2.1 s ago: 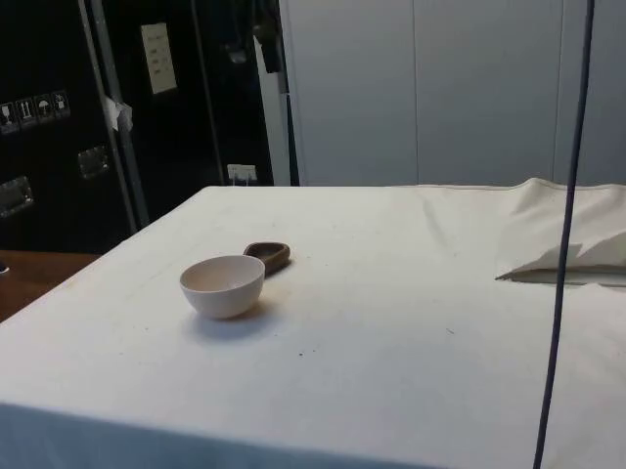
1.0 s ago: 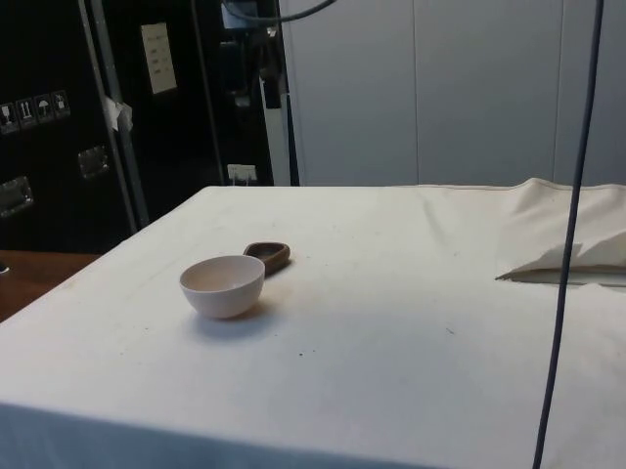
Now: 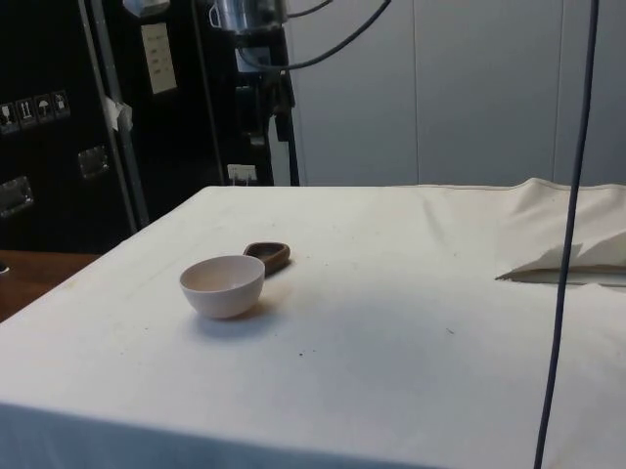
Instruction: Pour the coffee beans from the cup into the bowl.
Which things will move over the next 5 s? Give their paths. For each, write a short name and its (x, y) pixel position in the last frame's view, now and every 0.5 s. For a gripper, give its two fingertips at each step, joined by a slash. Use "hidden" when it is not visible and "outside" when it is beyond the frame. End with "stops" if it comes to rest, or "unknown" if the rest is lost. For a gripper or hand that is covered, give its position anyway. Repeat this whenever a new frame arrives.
black robot gripper: (259, 159)/(285, 141) (260, 171)/(285, 151) (269, 182)/(291, 163) (276, 196)/(296, 178) (276, 213)/(298, 193) (273, 229)/(297, 208) (272, 242)/(297, 220) (271, 251)/(297, 228) (268, 252)/(296, 229) (270, 255)/(298, 233) (271, 257)/(299, 236)

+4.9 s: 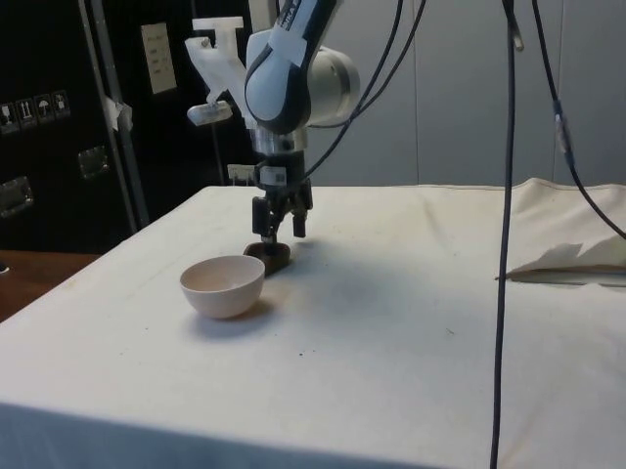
small brown cup: (267, 258) (267, 258) (267, 258) (267, 258) (272, 254) (268, 233) (268, 215) (260, 196) (250, 185) (241, 177) (236, 171)
black robot gripper: (271, 257)/(299, 236) (271, 257)/(300, 236) (269, 253)/(296, 232) (275, 253)/(292, 240) (283, 248)/(287, 245) (280, 228)/(284, 225) (281, 210)/(285, 207) (273, 191)/(277, 188) (263, 179)/(267, 176) (254, 171)/(258, 168) (248, 165)/(252, 162)

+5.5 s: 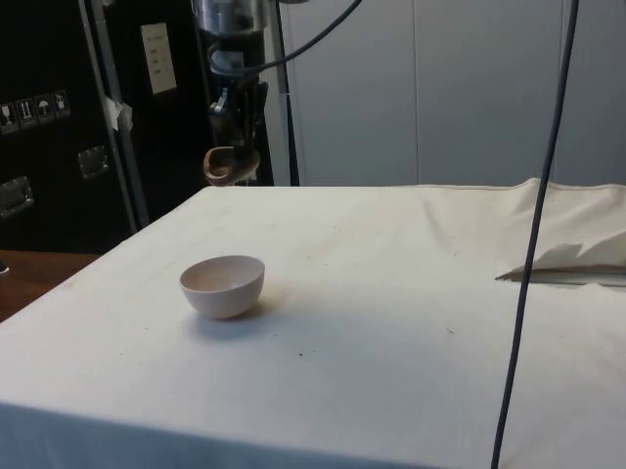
small brown cup: (231, 166) (232, 167) (232, 166) (229, 168) (221, 177) (218, 181) (217, 184) (216, 190) (211, 200) (210, 205) (209, 206)
black robot gripper: (243, 159)/(246, 156) (244, 158)/(248, 155) (244, 157)/(248, 153) (239, 158)/(243, 154) (231, 164)/(235, 161) (226, 169)/(230, 165) (224, 173)/(227, 168) (216, 181)/(219, 175) (210, 191)/(212, 185) (209, 196)/(210, 190) (208, 198)/(210, 192)

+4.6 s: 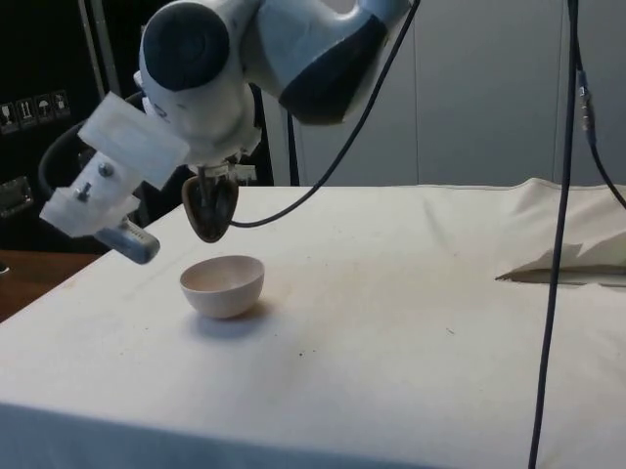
small brown cup: (209, 205) (209, 207) (208, 202) hidden hidden hidden hidden hidden (208, 176) (207, 174) (206, 170)
black robot gripper: (208, 196)/(210, 191) (208, 198)/(210, 193) (209, 195)/(211, 189) (215, 189)/(217, 183) (219, 186)/(221, 180) (217, 183)/(219, 177) (207, 177)/(210, 172) (206, 176)/(208, 170) (211, 177)/(214, 171) (213, 175)/(216, 169) (216, 171)/(218, 166)

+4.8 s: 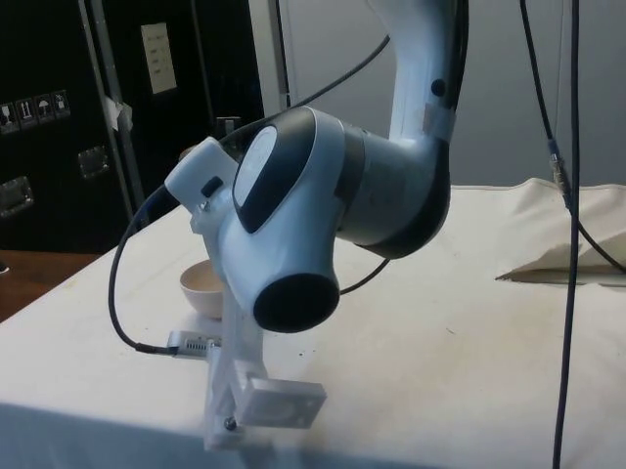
small brown cup: (206, 173) (206, 166) (205, 164) (201, 156) (196, 147) (195, 146) hidden hidden hidden hidden hidden
black robot gripper: (215, 173)/(218, 167) (216, 169)/(219, 163) (215, 167)/(218, 161) (211, 159)/(214, 153) (207, 149)/(209, 143) (206, 142)/(209, 136) (207, 128)/(210, 122) (210, 115)/(212, 109) (215, 104)/(218, 98) (219, 104)/(222, 98) (228, 111)/(231, 106)

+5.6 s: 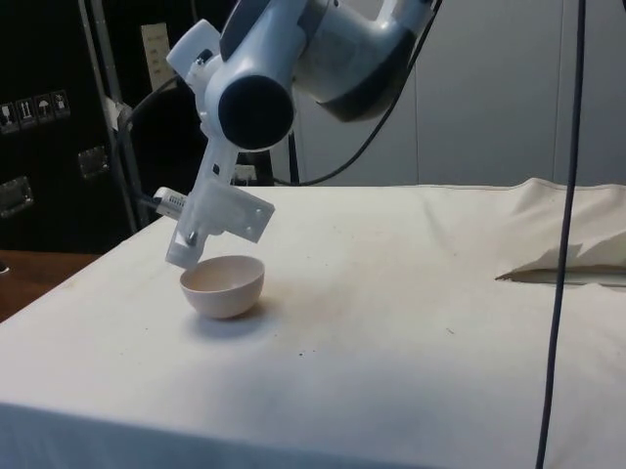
small brown cup: hidden hidden (250, 144) (255, 148) (259, 154) (260, 161) (258, 172) (258, 185) (260, 197) (264, 202) (267, 206)
black robot gripper: (240, 120)/(242, 114) (246, 129)/(247, 123) (251, 138)/(253, 132) (256, 143)/(258, 137) (260, 149)/(262, 143) (261, 156)/(263, 150) (258, 166)/(260, 160) (258, 179)/(260, 173) (260, 190)/(262, 184) (263, 194)/(265, 188) (266, 196)/(268, 191)

